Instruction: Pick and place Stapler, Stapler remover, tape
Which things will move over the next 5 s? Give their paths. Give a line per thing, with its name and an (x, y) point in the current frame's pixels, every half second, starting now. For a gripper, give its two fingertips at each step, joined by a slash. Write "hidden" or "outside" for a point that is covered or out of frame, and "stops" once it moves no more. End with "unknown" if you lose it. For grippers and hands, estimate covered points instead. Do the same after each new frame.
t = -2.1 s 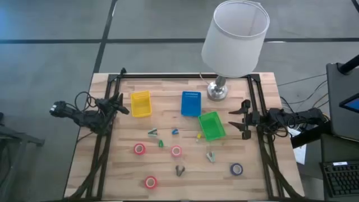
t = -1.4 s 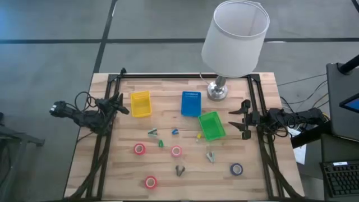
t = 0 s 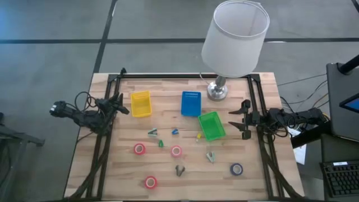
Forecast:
robot's left gripper: (119, 93)/(122, 94) (119, 93)/(122, 94) (119, 93)/(122, 94) (119, 93)/(122, 94) (118, 92)/(122, 94) (131, 98)/(134, 101) (141, 105)/(143, 108) (157, 110)/(160, 117) (164, 132)/(168, 136) (161, 143)/(166, 147) (158, 142)/(164, 145)
robot's right gripper: (228, 122)/(228, 113) (228, 122)/(228, 113) (228, 122)/(228, 114) (230, 119)/(229, 111) (229, 119)/(230, 111) (231, 118)/(231, 109) (236, 109)/(237, 101) (229, 113)/(230, 105) (225, 115)/(226, 108) (225, 115)/(227, 107) (227, 113)/(230, 104)

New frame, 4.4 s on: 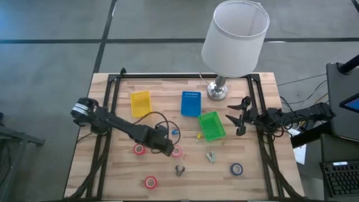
robot's left gripper: (161, 142)/(166, 145) (158, 142)/(164, 145) (159, 142)/(162, 144) (156, 123)/(157, 124) (138, 101)/(139, 103) (139, 99)/(141, 103) (140, 95)/(143, 100) (161, 103)/(163, 107) (174, 127)/(175, 131) (173, 128)/(175, 134) (173, 128)/(176, 135)
robot's right gripper: (225, 115)/(227, 107) (227, 114)/(229, 105) (227, 113)/(230, 104) (227, 113)/(230, 104) (227, 113)/(229, 105) (225, 115)/(226, 107) (225, 117)/(225, 109) (217, 122)/(217, 114) (203, 128)/(204, 120) (198, 130)/(198, 122) (197, 130)/(196, 122)

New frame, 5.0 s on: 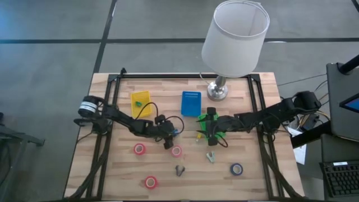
small blue stapler: (175, 132) (175, 132) (165, 118) hidden hidden hidden hidden hidden hidden hidden (145, 104)
robot's left gripper: (173, 128)/(176, 135) (176, 130)/(176, 132) (165, 115)/(166, 118) (140, 107)/(142, 108) (141, 101)/(144, 103) (145, 95)/(150, 98) (161, 103)/(164, 108) (161, 105)/(164, 109) (161, 105)/(164, 110) (161, 105)/(164, 110) (163, 115)/(165, 120)
robot's right gripper: (197, 130)/(196, 122) (197, 130)/(197, 122) (197, 130)/(197, 122) (197, 130)/(197, 122) (197, 130)/(197, 122) (196, 128)/(196, 120) (194, 135)/(193, 127) (199, 139)/(197, 131) (201, 142)/(198, 135) (200, 140)/(198, 136) (194, 136)/(193, 133)

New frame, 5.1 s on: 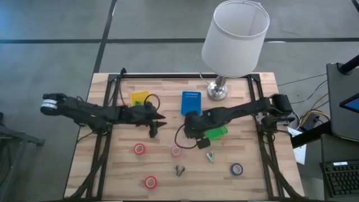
small yellow stapler: hidden (178, 134) (178, 134) (177, 134) (176, 132) (173, 132) (172, 132) (174, 134) (175, 135) (176, 136) (168, 123)
robot's left gripper: (165, 117)/(167, 123) (172, 126)/(172, 132) (178, 129)/(179, 135) (176, 129)/(177, 135) (174, 130)/(175, 136) (176, 128)/(176, 135) (175, 130)/(176, 135) (174, 131)/(175, 138) (176, 132)/(176, 138) (177, 133)/(177, 139) (175, 123)/(176, 126)
robot's right gripper: (190, 135)/(189, 133) (177, 136)/(177, 132) (178, 136)/(177, 132) (177, 135)/(176, 132) (174, 135)/(174, 132) (171, 135)/(170, 131) (170, 135)/(170, 131) (170, 134)/(170, 131) (181, 128)/(180, 123) (194, 127)/(194, 122) (199, 126)/(199, 121)

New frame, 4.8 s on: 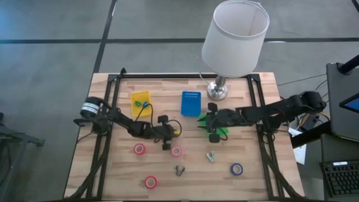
small yellow stapler: (176, 133) (156, 109) hidden hidden hidden hidden (141, 111) stops
pale green staple remover: hidden (153, 133) (153, 133) (153, 133) (153, 133) (153, 133) (153, 133) (164, 127) (175, 120) (181, 117) hidden
robot's left gripper: (177, 131)/(177, 133) (156, 105)/(158, 108) (140, 106)/(143, 108) (140, 104)/(144, 108) (152, 102)/(155, 105) (155, 130)/(156, 135) (154, 133)/(154, 137) (156, 133)/(157, 136) (169, 130)/(169, 131) (192, 114)/(192, 115) (193, 102)/(193, 104)
robot's right gripper: (198, 127)/(198, 122) (199, 126)/(199, 122) (199, 126)/(199, 122) (199, 126)/(199, 122) (199, 124)/(199, 120) (201, 125)/(201, 121) (200, 125)/(201, 121) (200, 125)/(200, 120) (198, 125)/(198, 120) (206, 124)/(206, 120) (213, 122)/(213, 118)

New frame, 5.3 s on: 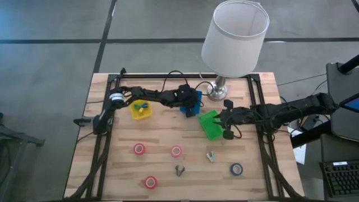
robot's left gripper: (192, 98)/(193, 101) (192, 107)/(192, 112) (179, 136)/(178, 141) (176, 150)/(176, 155) (174, 156)/(174, 161) (172, 158)/(174, 161) (174, 164)/(176, 167) (177, 164)/(180, 168) (177, 166)/(181, 170) (177, 167)/(181, 171) (178, 164)/(180, 166)
robot's right gripper: (213, 122)/(213, 118) (212, 124)/(212, 120) (213, 133)/(213, 130) (210, 135)/(211, 132) (201, 127)/(201, 123) (196, 119)/(195, 115) (198, 123)/(197, 120) (202, 137)/(201, 134) stops

